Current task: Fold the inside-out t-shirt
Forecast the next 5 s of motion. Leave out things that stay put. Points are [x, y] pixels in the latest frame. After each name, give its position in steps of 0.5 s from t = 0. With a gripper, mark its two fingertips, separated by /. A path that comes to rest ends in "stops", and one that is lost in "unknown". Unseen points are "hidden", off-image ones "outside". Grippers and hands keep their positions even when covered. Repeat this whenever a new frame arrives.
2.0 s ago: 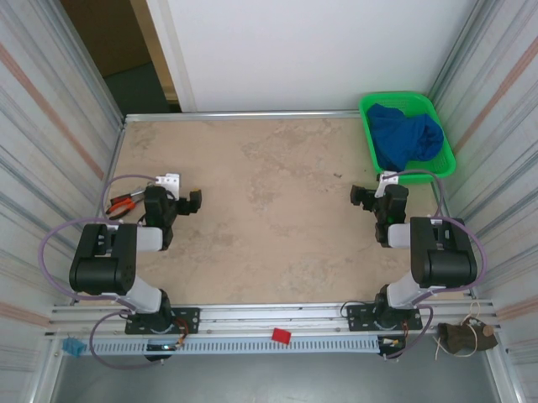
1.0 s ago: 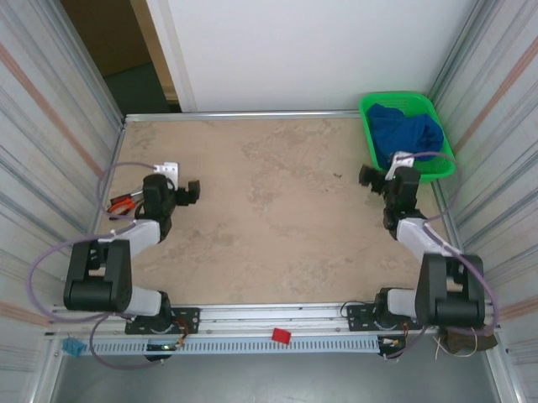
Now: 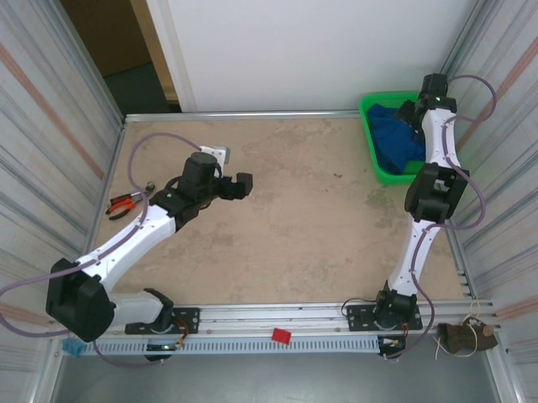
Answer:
blue t-shirt: [402, 137] [393, 122] [384, 108] [292, 149] [272, 197] [272, 207] [272, 207] [273, 193] [285, 160] [275, 172] [272, 182]
robot's left gripper: [219, 174]/[248, 178] [224, 178]/[252, 181] [225, 176]/[253, 178] [221, 170]/[249, 172] [201, 185]/[230, 184] [222, 207]/[250, 210] [231, 205]/[247, 207] [222, 151]/[223, 151] [198, 121]/[198, 121] [202, 110]/[202, 110] [194, 133]/[212, 126]
robot's right gripper: [403, 119]/[425, 135] [404, 128]/[404, 128] [396, 59]/[396, 59] [302, 45]/[302, 45] [294, 156]/[307, 159] [279, 181]/[296, 179] [270, 187]/[278, 185] [324, 130]/[324, 130] [360, 102]/[360, 102] [338, 98]/[338, 98] [324, 131]/[340, 138]

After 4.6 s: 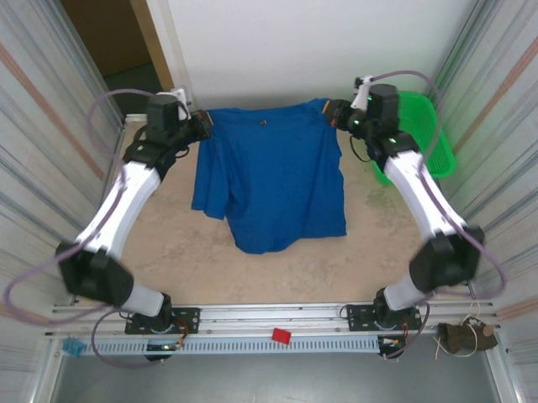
blue t-shirt: [273, 175] [272, 184] [269, 188] [268, 179] [266, 165] [266, 165] [266, 165] [268, 169] [257, 189] stops
robot's left gripper: [207, 118]/[207, 118] [196, 145]/[214, 137] [226, 232]/[249, 230] [231, 175]/[231, 175] [214, 176]/[234, 167] [233, 205]/[251, 199] [238, 200]/[243, 198] [226, 202]/[226, 202] [188, 246]/[188, 246] [189, 245]/[189, 245] [193, 219]/[193, 219]
robot's right gripper: [328, 106]/[328, 106] [328, 145]/[344, 152] [323, 218]/[344, 225] [320, 179]/[320, 179] [321, 172]/[333, 179] [322, 169]/[334, 176] [330, 159]/[342, 166] [333, 177]/[346, 184] [312, 208]/[326, 212] [297, 215]/[303, 215] [312, 170]/[314, 171]

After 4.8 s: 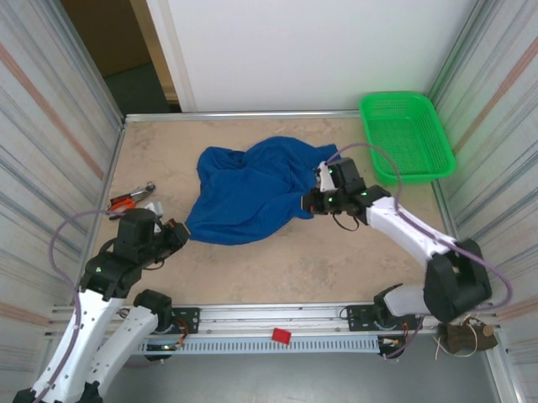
blue t-shirt: [256, 190] [263, 191] [264, 191] [264, 191] [267, 180] [271, 161] [272, 122] [273, 95] [276, 107] [277, 124] [272, 163]
robot's left gripper: [187, 230]/[188, 230] [198, 217]/[199, 216] [197, 215]/[197, 215] [197, 215]/[197, 215] [178, 177]/[178, 177] [183, 129]/[183, 129] [179, 21]/[179, 21] [106, 51]/[106, 51] [146, 43]/[146, 43] [168, 27]/[168, 27] [187, 130]/[187, 130]
robot's right gripper: [303, 203]/[303, 203] [317, 185]/[329, 191] [323, 195]/[334, 199] [323, 190]/[327, 192] [355, 160]/[355, 160] [354, 127]/[354, 127] [366, 27]/[366, 27] [432, 86]/[432, 86] [402, 54]/[402, 54] [375, 13]/[375, 13] [355, 160]/[355, 160]

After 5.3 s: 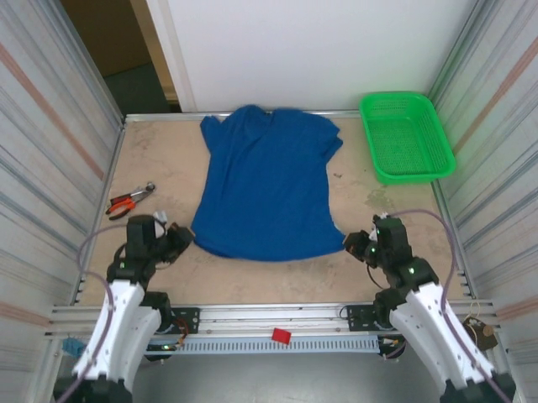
blue t-shirt: [268, 186] [269, 194] [269, 203] [269, 194] [270, 181] stops
robot's left gripper: [193, 234]/[193, 234] [181, 252]/[194, 237] [195, 177]/[210, 164] [210, 157]/[223, 146] [205, 139]/[218, 129] [213, 190]/[232, 183] [240, 219]/[259, 229] [254, 233]/[255, 234] [240, 249]/[251, 253] [212, 219]/[231, 219] [203, 224]/[224, 222]
robot's right gripper: [346, 239]/[346, 239] [357, 240]/[370, 251] [320, 163]/[330, 169] [314, 145]/[320, 151] [315, 131]/[321, 138] [298, 180]/[310, 184] [319, 216]/[333, 220] [321, 220]/[335, 225] [303, 229]/[318, 231] [278, 232]/[290, 229] [279, 232]/[291, 228]

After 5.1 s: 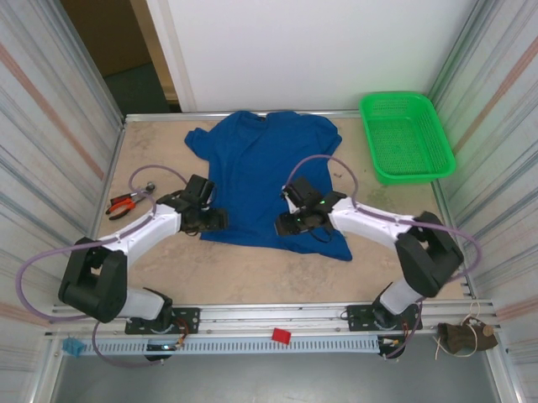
robot's left gripper: [202, 224]/[223, 222] [214, 226]/[214, 226] [201, 261]/[216, 258] [228, 217]/[248, 222] [254, 225]/[268, 238] [262, 235]/[262, 235] [266, 213]/[269, 216] [254, 228]/[260, 233] [263, 216]/[263, 216] [264, 205]/[264, 205] [270, 206]/[270, 207]
robot's right gripper: [281, 228]/[294, 224] [301, 209]/[330, 207] [305, 214]/[329, 215] [303, 224]/[325, 225] [326, 220]/[346, 226] [323, 220]/[342, 227] [293, 231]/[307, 234] [298, 229]/[314, 233] [294, 231]/[308, 233] [286, 230]/[296, 232] [272, 223]/[272, 223]

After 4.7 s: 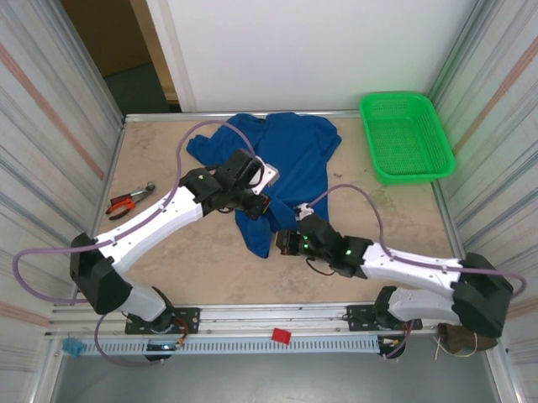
blue t-shirt: [272, 176] [274, 184] [277, 190] [275, 195] [276, 186] [279, 188] [279, 189] [275, 182] [276, 173] [281, 171] [283, 173]
robot's left gripper: [265, 205]/[265, 205] [271, 205]/[271, 205] [280, 199]/[280, 199] [294, 175]/[294, 175] [304, 184]/[304, 184] [299, 186]/[299, 186] [297, 191]/[297, 191] [310, 187]/[310, 187] [314, 187]/[314, 187] [314, 183]/[314, 183] [300, 185]/[300, 185]
robot's right gripper: [277, 236]/[278, 236] [276, 212]/[276, 212] [276, 207]/[276, 207] [258, 218]/[258, 218] [265, 186]/[265, 186] [278, 190]/[281, 192] [266, 184]/[269, 185] [268, 168]/[275, 173] [260, 163]/[275, 173] [279, 172]/[293, 189] [292, 190]/[292, 191]

